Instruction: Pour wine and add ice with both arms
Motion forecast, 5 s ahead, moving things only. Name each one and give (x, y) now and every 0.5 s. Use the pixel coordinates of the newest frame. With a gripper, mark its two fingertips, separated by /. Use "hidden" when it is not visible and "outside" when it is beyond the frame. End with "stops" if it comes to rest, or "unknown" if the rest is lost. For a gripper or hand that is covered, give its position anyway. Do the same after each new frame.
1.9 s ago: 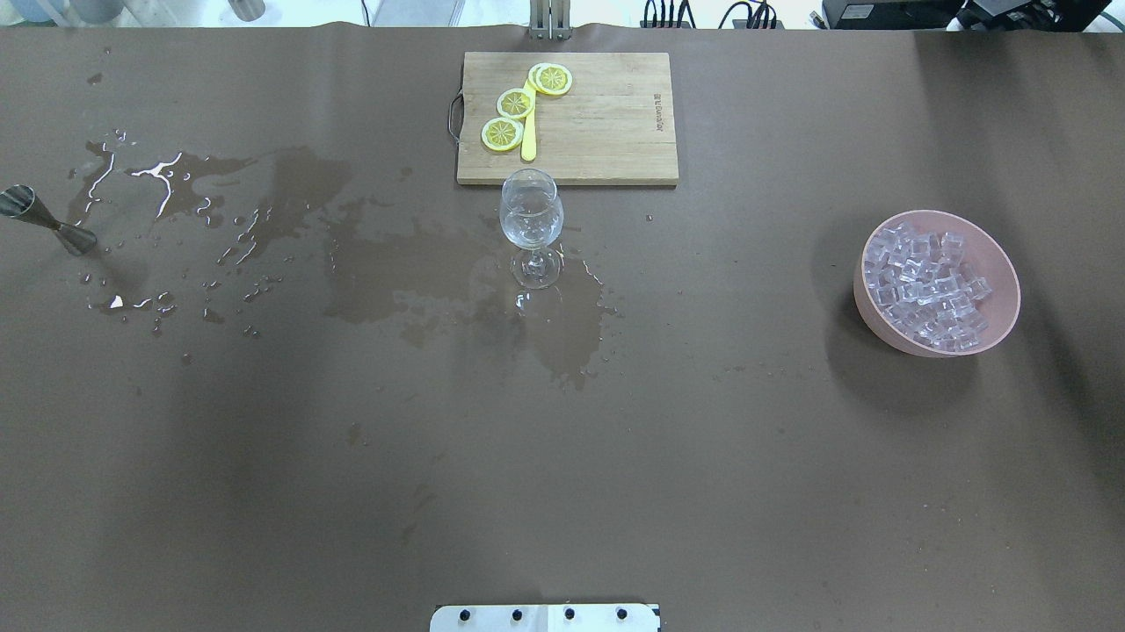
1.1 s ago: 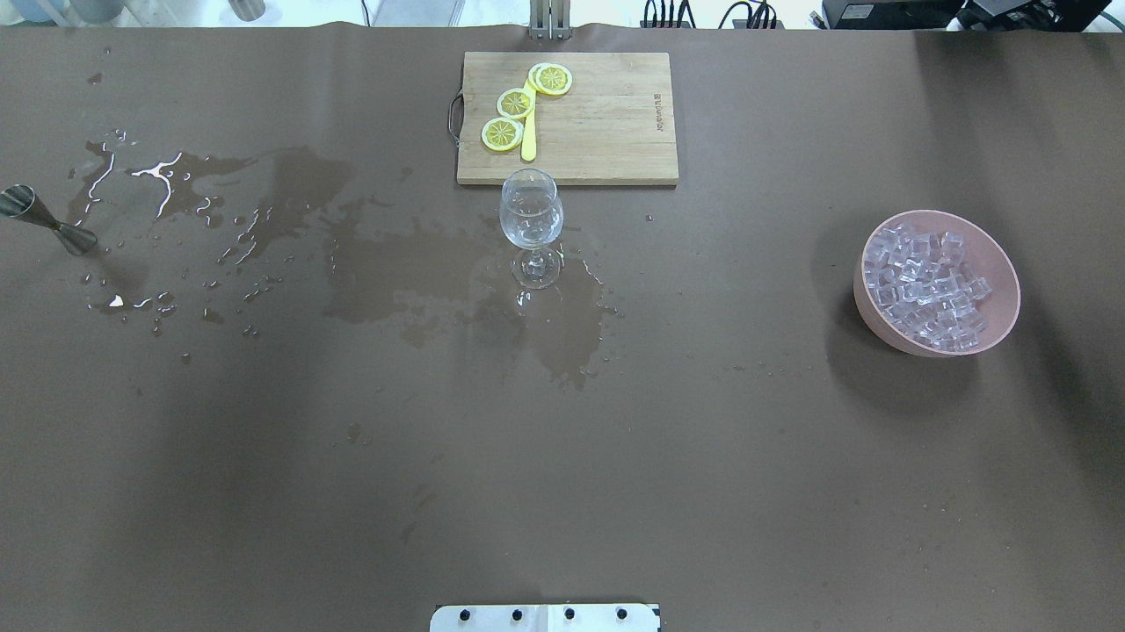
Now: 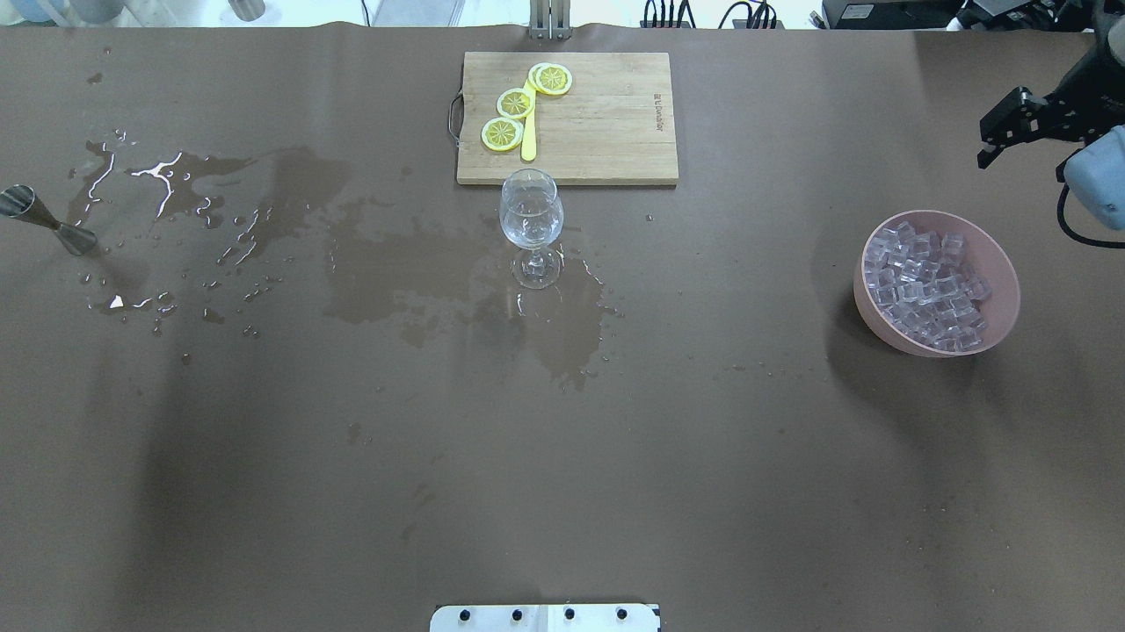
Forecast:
robot's left gripper: outside outside outside outside outside/(4, 225) outside/(44, 239) (12, 217)/(71, 230) (17, 212)/(76, 224) (15, 216)/(74, 228) (16, 228)/(74, 241) (20, 230)/(77, 244)
robot's right gripper: (984, 166)/(1057, 177) (939, 211)/(1012, 224) (922, 235)/(993, 248) (917, 232)/(988, 245) (905, 241)/(976, 252) (890, 239)/(960, 247) (898, 246)/(967, 257) (908, 259)/(975, 271) (893, 272)/(958, 284) (899, 290)/(960, 301) (906, 300)/(958, 309)

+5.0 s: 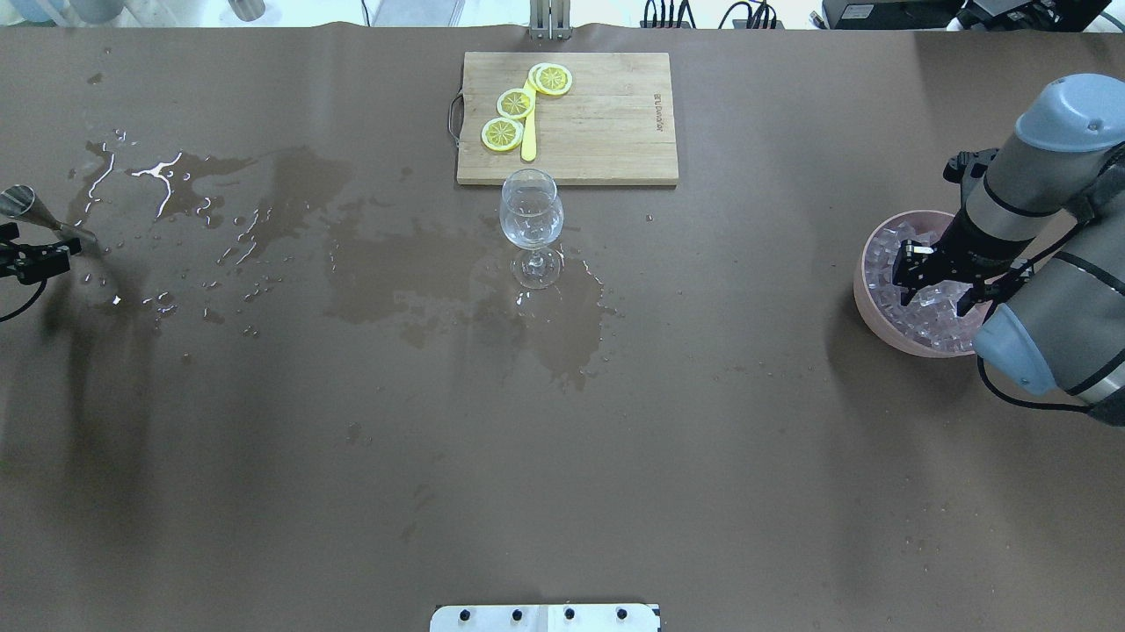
robot's left gripper: (20, 230)/(77, 244) (24, 228)/(80, 242) (27, 224)/(80, 237) (32, 222)/(81, 235) (38, 222)/(80, 233) (44, 223)/(77, 231) (48, 224)/(73, 230) stops
robot's right gripper: (906, 300)/(958, 309) (910, 303)/(949, 310) (914, 305)/(944, 310) (919, 306)/(941, 310) (924, 305)/(934, 307) (910, 294)/(945, 300) (908, 282)/(962, 291) (920, 285)/(957, 291) (926, 286)/(962, 292) (918, 285)/(951, 291) (912, 290)/(945, 295)

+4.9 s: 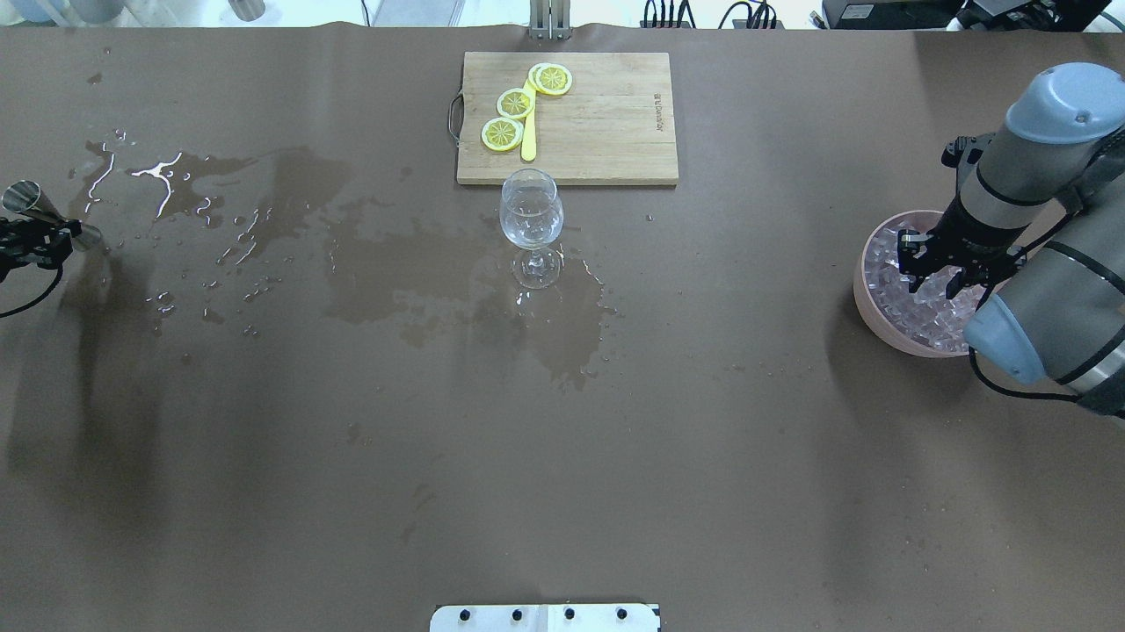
steel jigger: (51, 214) (51, 214) (51, 214) (51, 214) (51, 214) (52, 211) (54, 209) (61, 202) (69, 195) (80, 184) (124, 147)
robot's left gripper: (55, 220)/(79, 226) (57, 218)/(83, 225) (60, 218)/(83, 224) (58, 217)/(81, 223) (55, 213)/(77, 217) (60, 213)/(75, 215) (62, 212)/(75, 214) (64, 210)/(77, 212) (67, 206)/(80, 209) (89, 189)/(102, 191) (138, 153)/(150, 155)
robot's right gripper: (913, 288)/(947, 293) (908, 297)/(942, 303) (906, 299)/(935, 304) (917, 311)/(942, 315) (916, 310)/(936, 313) (918, 305)/(935, 307) (904, 292)/(961, 302) (913, 296)/(956, 303) (920, 300)/(955, 305) (923, 300)/(947, 304) (915, 291)/(938, 294)

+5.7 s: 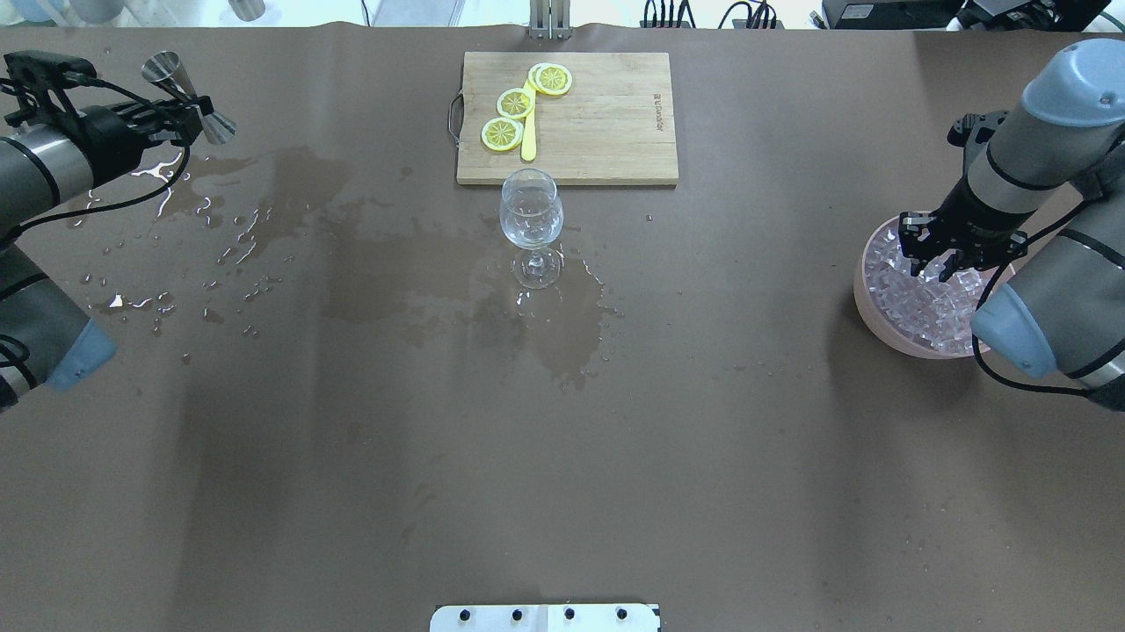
steel jigger: (186, 95) (249, 100) (313, 104) (345, 108) (372, 126) (417, 155) (436, 158) (456, 161) (464, 166) stops
clear ice cube: (930, 270) (930, 256) (930, 242) (927, 221) (925, 209) (925, 205) (918, 198) (912, 191) (906, 186) (892, 176) (883, 167)
robot's left gripper: (198, 102)/(210, 104) (248, 101)/(260, 102) (323, 109)/(337, 111) (352, 115)/(366, 117) (368, 121)/(383, 126) (424, 161)/(440, 168) (440, 162)/(455, 171) (448, 162)/(463, 173) (449, 169)/(463, 181) (459, 179)/(471, 193) (465, 179)/(477, 193)
robot's right gripper: (916, 272)/(939, 276) (915, 254)/(939, 259) (918, 241)/(941, 246) (912, 220)/(936, 224) (908, 210)/(932, 215) (909, 203)/(933, 208) (902, 196)/(926, 201) (896, 190)/(920, 195) (889, 187)/(913, 192) (875, 175)/(899, 179) (863, 164)/(888, 169)

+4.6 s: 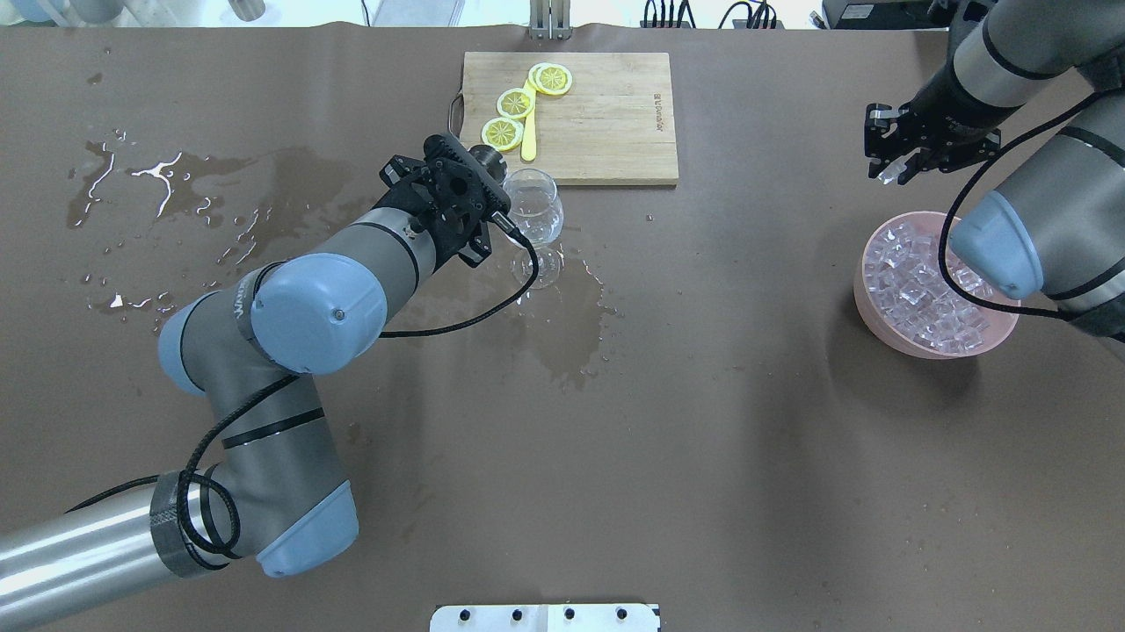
steel jigger: (475, 172) (470, 171) (466, 169) (464, 167) (464, 165) (464, 163) (463, 155) (464, 149) stops
clear ice cube: (889, 174) (882, 166) (874, 158) (869, 153) stops
robot's left gripper: (460, 180)/(472, 193) (466, 178)/(477, 192) (460, 173)/(470, 188) (464, 161)/(474, 176) (465, 156)/(473, 172) (457, 153)/(464, 170) (456, 146)/(464, 163) (454, 139)/(461, 157) stops
robot's right gripper: (873, 173)/(897, 178) (862, 163)/(887, 168) (855, 156)/(880, 162) (852, 154)/(877, 159) stops

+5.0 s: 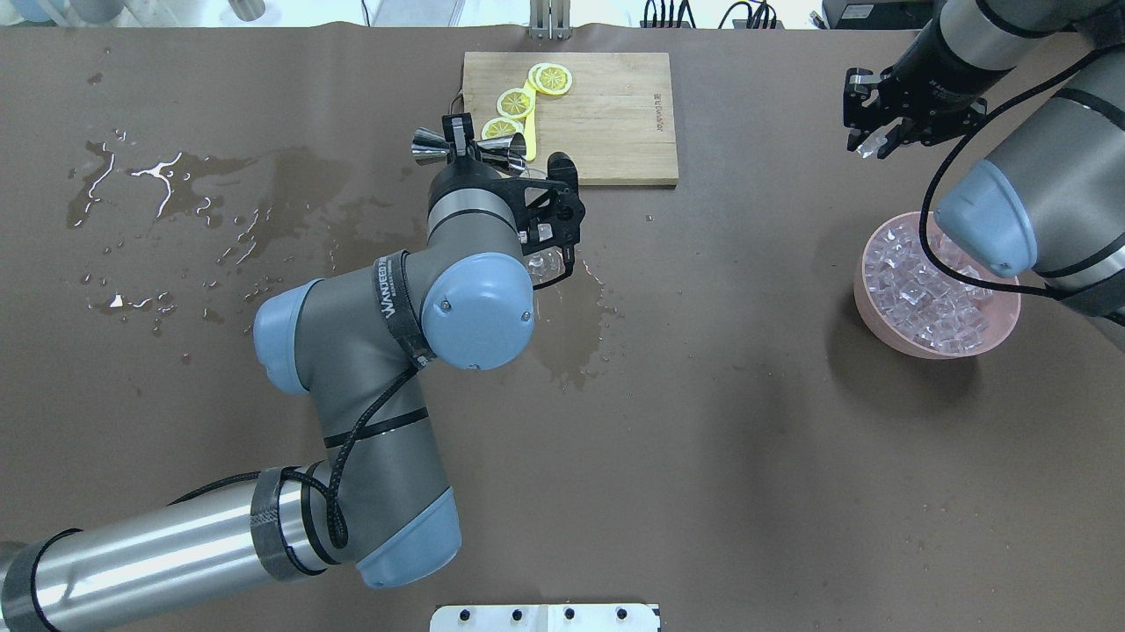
steel jigger: (469, 147) (468, 147) (468, 144) (475, 148) (467, 150) (432, 148) (356, 165) (264, 191) (193, 201) (119, 220) (65, 233)
clear ice cube: (870, 146) (866, 146) (865, 147) (860, 143) (853, 139) (839, 136) (785, 116) (716, 89) (638, 95) (582, 126) (541, 149)
robot's left gripper: (462, 138)/(465, 155) (460, 133)/(461, 151) (462, 128)/(461, 146) (466, 124)/(464, 142) (477, 147)/(481, 166) (421, 146)/(430, 163) (348, 153)/(359, 168) (264, 182)/(277, 194) (199, 204)/(212, 213) (105, 217)/(119, 225) (76, 238)/(89, 245)
robot's right gripper: (851, 147)/(876, 152) (849, 146)/(874, 152) (847, 147)/(872, 152) (844, 144)/(869, 150) (837, 141)/(862, 146) (822, 137)/(847, 142) (771, 120)/(796, 124) (700, 92)/(726, 96) (624, 102)/(650, 104) (552, 142)/(577, 141) (534, 163)/(558, 161)

